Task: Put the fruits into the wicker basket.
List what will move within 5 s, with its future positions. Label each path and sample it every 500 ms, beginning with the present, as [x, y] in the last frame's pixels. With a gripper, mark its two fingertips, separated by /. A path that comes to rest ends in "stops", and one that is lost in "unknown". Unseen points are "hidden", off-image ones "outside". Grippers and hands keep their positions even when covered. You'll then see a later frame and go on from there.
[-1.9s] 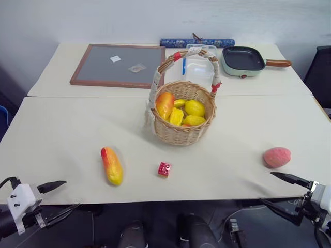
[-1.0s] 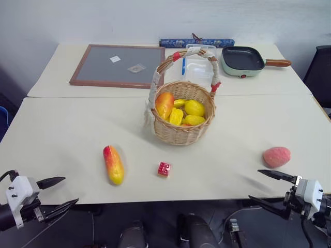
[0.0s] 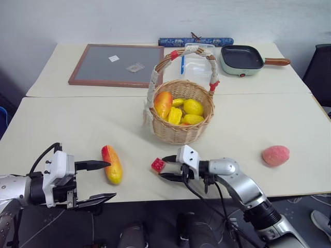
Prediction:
red and yellow toy block: [158, 166] [217, 143] [276, 119] [312, 118] [305, 138] [300, 140] [302, 142] [305, 145] [308, 147] stops
long red-yellow mango: [113, 165] [113, 165] [113, 165] [111, 165] [110, 166] [108, 167] [110, 165] [115, 162] [117, 154] [168, 116] [185, 115]
pink peach: [277, 157] [277, 157] [277, 157] [274, 154] [273, 152] [271, 152] hidden hidden [277, 157] stops
wicker basket with fruit: [183, 107] [183, 107] [183, 107] [179, 106] [177, 106] [175, 106] [177, 106] [181, 107] stops
left gripper: [111, 164]/[117, 194] [121, 157]/[127, 186] [131, 151]/[138, 179] [134, 142]/[140, 170] [128, 138]/[134, 166] [106, 143]/[115, 166] [84, 151]/[98, 165] [103, 156]/[118, 163] [113, 151]/[128, 155] [164, 113]/[174, 124] [183, 91]/[194, 114]
right gripper: [161, 159]/[158, 174] [218, 137]/[211, 148] [274, 114]/[265, 122] [309, 113]/[300, 118] [308, 133]/[295, 130] [254, 126]/[242, 145] [211, 132]/[203, 160] [200, 139]/[194, 168] [199, 141]/[192, 171] [220, 129]/[205, 155] [226, 129]/[207, 153]

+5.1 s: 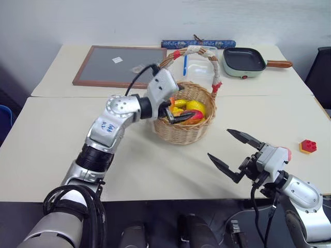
long red-yellow mango: [186, 117] [185, 118] [183, 118] [180, 118] [180, 118] [180, 118] [181, 118] [181, 117] [179, 117] [174, 117] [172, 120]
pink peach: [277, 157] [277, 157] [276, 156] [273, 155] [270, 156] [264, 159] [198, 106] [180, 97] [177, 99] [172, 99] [175, 101]
wicker basket with fruit: [184, 108] [184, 108] [182, 108] [180, 108] [179, 107] [179, 107] [179, 107] [179, 107] [179, 107] [173, 106] [173, 108]
left gripper: [185, 87]/[195, 113] [130, 120]/[137, 146] [122, 132]/[130, 157] [130, 135]/[137, 162] [129, 134]/[137, 161] [128, 131]/[136, 158] [121, 130]/[131, 155] [116, 128]/[127, 152] [111, 126]/[123, 150] [117, 127]/[127, 150] [120, 129]/[130, 152]
right gripper: [227, 130]/[207, 153] [267, 144]/[244, 162] [288, 146]/[264, 159] [288, 136]/[269, 147] [278, 141]/[266, 147] [266, 146]/[261, 150] [201, 91]/[194, 97] [210, 92]/[199, 103] [253, 110]/[238, 129] [216, 84]/[209, 103] [194, 88]/[192, 97]

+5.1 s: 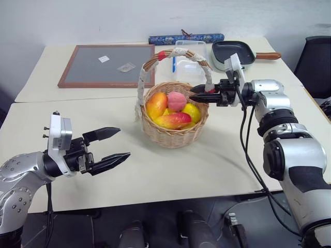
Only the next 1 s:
long red-yellow mango: [172, 121] [213, 113] [240, 107]
pink peach: [176, 101] [225, 103] [257, 102]
wicker basket with fruit: [174, 108] [221, 105] [249, 100]
left gripper: [121, 130]/[131, 153] [129, 125]/[137, 149] [132, 124]/[139, 147]
right gripper: [190, 90]/[189, 97] [242, 96]/[240, 99] [274, 93]/[263, 97]

